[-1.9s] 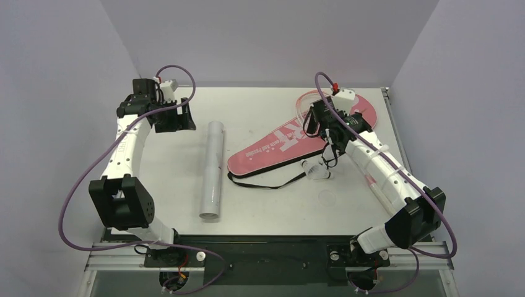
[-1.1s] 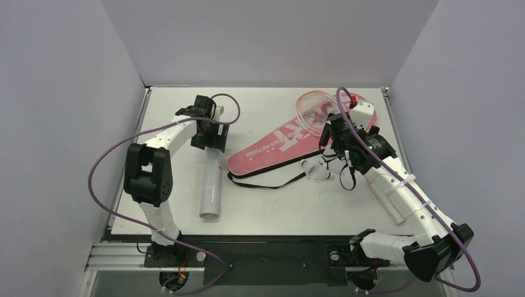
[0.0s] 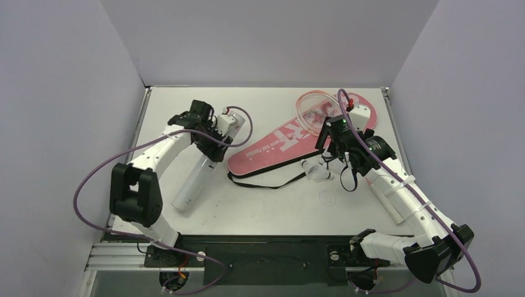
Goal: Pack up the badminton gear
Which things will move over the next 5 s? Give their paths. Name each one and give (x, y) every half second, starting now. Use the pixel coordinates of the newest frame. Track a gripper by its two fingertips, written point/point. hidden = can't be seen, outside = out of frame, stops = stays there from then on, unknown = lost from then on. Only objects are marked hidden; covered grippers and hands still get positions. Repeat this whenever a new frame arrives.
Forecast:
white shuttlecock tube: (208, 162) (208, 171) (215, 181) (218, 185) (219, 186) (220, 187) (220, 188) (221, 188) (223, 189) (225, 189) (227, 187)
white shuttlecock: (311, 169) (311, 169) (311, 169) (311, 169) (311, 169) (311, 165) (302, 162) (278, 178) (271, 181) (268, 179) (268, 174)
robot's left gripper: (211, 150)/(222, 161) (215, 161)/(218, 179) (224, 175)/(224, 194) (225, 174)/(227, 194) (226, 176)/(229, 195) (225, 177)/(229, 196) (225, 179)/(229, 198) (228, 177)/(230, 196) (232, 178)/(232, 198) stops
robot's right gripper: (322, 142)/(347, 147) (317, 155)/(339, 160) (304, 162)/(321, 166) (296, 165)/(308, 169) (300, 167)/(307, 169) (308, 164)/(308, 164) (294, 159)/(294, 159) (277, 181)/(277, 181) (271, 184)/(271, 183) (266, 184)/(272, 177) (289, 167)/(296, 162)

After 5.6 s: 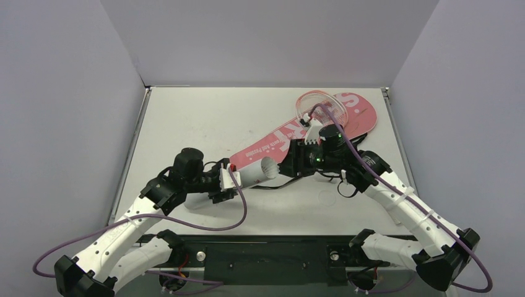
white shuttlecock: (325, 175) (325, 175) (325, 175) (325, 175) (325, 175) (325, 175) (325, 175) (324, 174) (319, 167) (302, 148) (282, 157)
robot's right gripper: (276, 169)/(283, 166) (290, 164)/(298, 160) (274, 167)/(281, 164) (266, 170)/(274, 166) (298, 153)/(312, 151) (321, 169)/(336, 169) (320, 170)/(330, 170) (325, 173)/(327, 173) (325, 162)/(325, 162) (303, 148)/(303, 148) (287, 150)/(287, 150)

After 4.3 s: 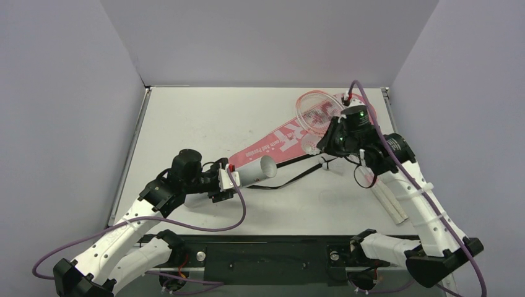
white shuttlecock: (311, 144) (284, 154) (277, 161) (270, 164) (267, 165) hidden hidden hidden hidden hidden hidden
robot's right gripper: (315, 142)/(315, 142) (290, 150)/(290, 150) (282, 158)/(282, 158) (274, 164)/(280, 163) (274, 167)/(282, 165) (265, 171)/(273, 168) (296, 143)/(305, 141) (337, 155)/(348, 161) (337, 157)/(347, 163) (332, 165)/(338, 170) (335, 164)/(335, 164)

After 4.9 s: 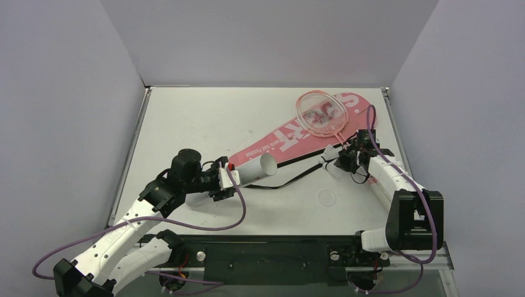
white shuttlecock: (334, 168) (320, 155) (288, 154) (280, 159) (272, 164) (271, 164) (271, 162) (270, 160) (282, 164) (281, 188) (289, 200)
robot's right gripper: (336, 164)/(336, 164) (318, 147)/(318, 147) (289, 144)/(289, 144) (279, 155)/(279, 155) (265, 157)/(272, 155) (279, 151)/(289, 150) (272, 160)/(282, 158) (267, 167)/(278, 164) (299, 140)/(310, 140) (290, 147)/(301, 149) (300, 178)/(314, 179)

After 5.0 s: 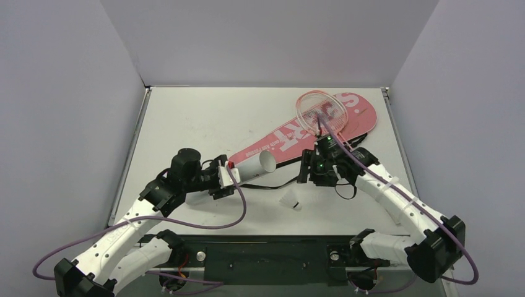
white shuttlecock: (290, 200) (290, 200) (290, 199) (291, 193) (292, 177) (295, 150) (282, 135) (271, 137) (264, 145) (262, 147) hidden
robot's right gripper: (298, 181)/(312, 181) (286, 183)/(298, 181) (287, 186)/(295, 185) (288, 191)/(293, 190) (291, 181)/(291, 181) (306, 137)/(306, 137) (294, 124)/(294, 124) (278, 129)/(278, 129) (274, 141)/(278, 141) (271, 147)/(278, 146) (264, 154)/(271, 153)

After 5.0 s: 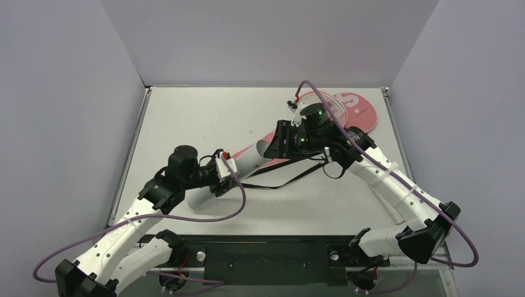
white shuttlecock tube: (231, 175) (231, 179) (231, 182) stops
white shuttlecock: (330, 154) (330, 154) (330, 154) (330, 154) (330, 154) (330, 156) (330, 160) (331, 162) (319, 156) (297, 156) (281, 171)
robot's left gripper: (234, 165)/(240, 183) (235, 167)/(239, 187) (234, 170)/(238, 190) stops
robot's right gripper: (264, 154)/(271, 153) (260, 162)/(269, 160) (280, 149)/(291, 147) (328, 134)/(343, 140) (335, 137)/(349, 144) (325, 145)/(335, 150) (324, 156)/(332, 160) (325, 158)/(327, 159) (323, 147)/(323, 147) (292, 147)/(292, 147) (277, 167)/(277, 167)

